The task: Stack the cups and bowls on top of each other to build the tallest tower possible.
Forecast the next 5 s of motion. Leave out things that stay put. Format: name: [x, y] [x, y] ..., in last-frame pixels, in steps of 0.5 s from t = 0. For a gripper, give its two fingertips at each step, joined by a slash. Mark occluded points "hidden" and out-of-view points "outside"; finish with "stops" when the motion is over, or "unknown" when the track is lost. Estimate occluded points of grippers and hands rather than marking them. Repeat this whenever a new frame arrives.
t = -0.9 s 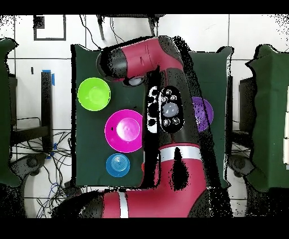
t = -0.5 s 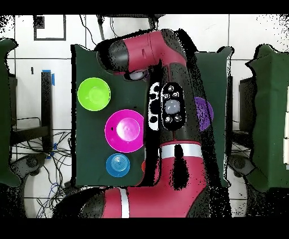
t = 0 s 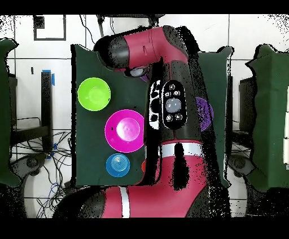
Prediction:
gripper: [143, 65]/[152, 62] [143, 62]/[152, 59] [142, 60]/[151, 57] [142, 61]/[151, 58] [147, 60]/[156, 57] [146, 68]/[154, 66] [144, 75]/[151, 73] [149, 81]/[149, 81] [148, 82]/[149, 82] [145, 83]/[153, 81] [147, 82]/[152, 81]

